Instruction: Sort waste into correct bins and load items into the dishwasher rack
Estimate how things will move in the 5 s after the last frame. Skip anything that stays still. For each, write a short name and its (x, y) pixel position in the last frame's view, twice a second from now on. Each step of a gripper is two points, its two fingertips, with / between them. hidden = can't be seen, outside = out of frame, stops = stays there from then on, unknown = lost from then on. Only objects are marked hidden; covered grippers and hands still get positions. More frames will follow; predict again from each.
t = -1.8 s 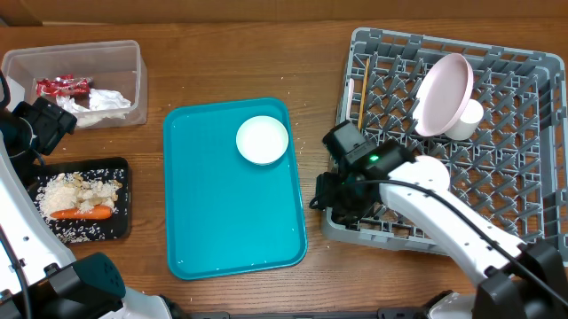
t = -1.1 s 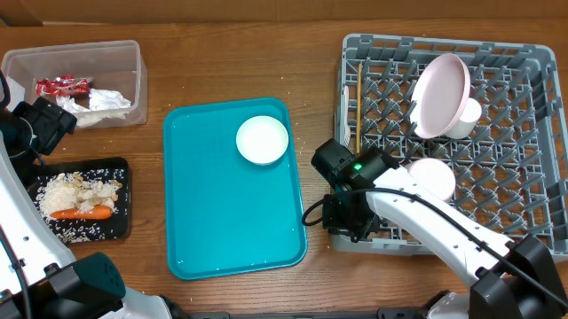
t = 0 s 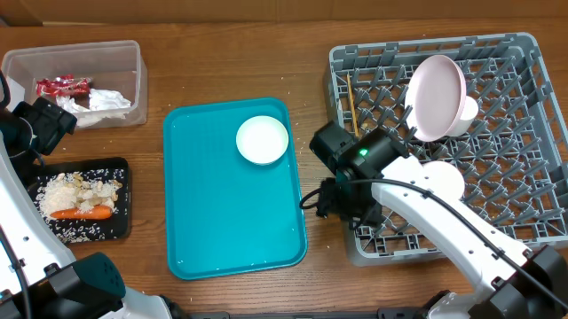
white bowl: (262, 140) (262, 140) (262, 140) (262, 140) (262, 140) (262, 140) (262, 140) (260, 144) (262, 147) (312, 150) (414, 160)
robot's right gripper: (325, 213)/(358, 220) (257, 152)/(297, 160) (257, 145)/(295, 153) (264, 145)/(295, 153) (272, 147)/(290, 152) (275, 150)/(289, 153) (278, 152)/(287, 154) (280, 152)/(284, 153) (284, 153)/(284, 153) (334, 147)/(334, 147) (453, 184)/(453, 184)

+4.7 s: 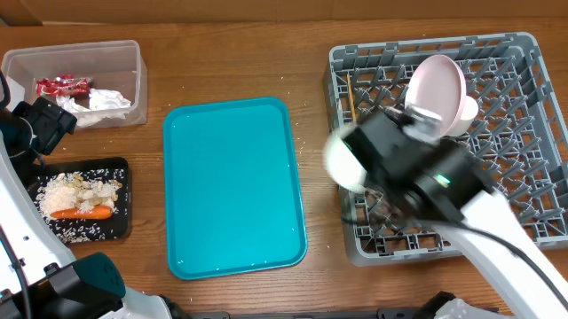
white bowl: (355, 158) (453, 161) (540, 152) hidden hidden hidden hidden hidden (552, 170) (547, 171) (543, 175)
robot's right gripper: (396, 168)/(396, 168) (485, 185)/(485, 185) outside outside outside outside outside outside (566, 197)/(566, 197) (557, 189)/(557, 189) (561, 193)/(562, 193)

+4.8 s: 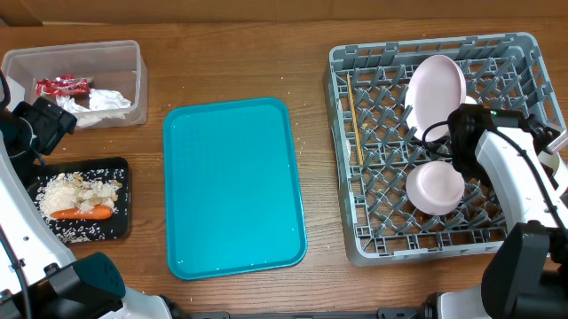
white bowl: (544, 172) (545, 179) (548, 179) hidden hidden hidden (561, 206) (559, 208) (555, 204) (529, 177) (499, 144)
robot's right gripper: (557, 190)/(557, 191) outside outside outside outside (543, 165)/outside (518, 149)/(552, 180) (518, 165)/(550, 195) (525, 183)/(543, 198) (539, 175)/(539, 175) (490, 125)/(490, 125)

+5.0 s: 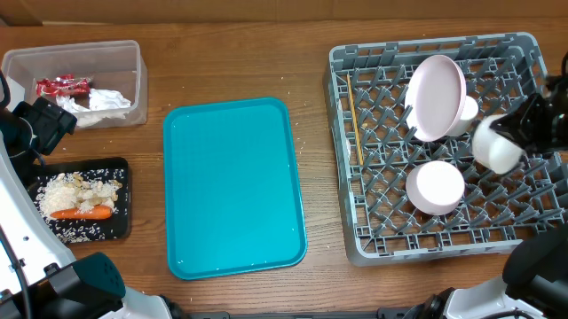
white bowl: (499, 144) (503, 148) (508, 152) (509, 135) (507, 125) (497, 114) (491, 117) (490, 124) (498, 136) (500, 146) (501, 152)
robot's right gripper: (490, 125)/(490, 125) (489, 124)/(489, 124) (516, 138)/(517, 143) (520, 124)/(520, 124) (514, 124)/(514, 124) (504, 116)/(504, 116) (493, 117)/(493, 117) (489, 123)/(489, 123) (516, 143)/(517, 149) (553, 148)/(561, 170) (546, 133)/(546, 134)

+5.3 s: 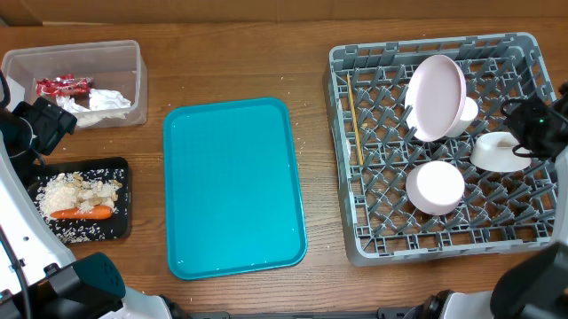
robot's right gripper: (514, 124)/(515, 124) (517, 149)/(518, 149) (514, 169)/(514, 169) (499, 141)/(523, 170) (453, 188)/(488, 221) (450, 192)/(483, 227) (439, 174)/(478, 198) (401, 179)/(440, 171) (395, 184)/(433, 171) (418, 172)/(459, 176) (413, 177)/(455, 180)

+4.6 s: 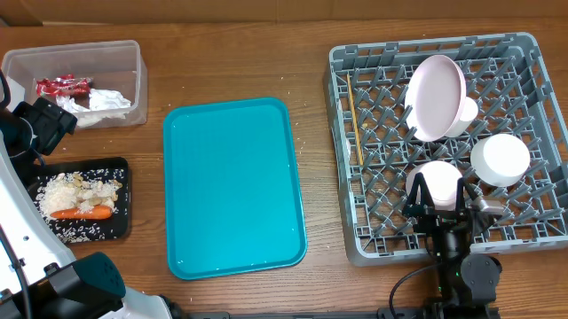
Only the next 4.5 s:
robot's left gripper: (37, 179)/(71, 133) (37, 179)/(71, 133) (37, 179)/(71, 133) (38, 179)/(73, 132) (75, 209)/(120, 164) (93, 218)/(133, 177) (124, 197)/(135, 166) (103, 195)/(129, 181) (119, 175)/(170, 173) (125, 181)/(176, 175)

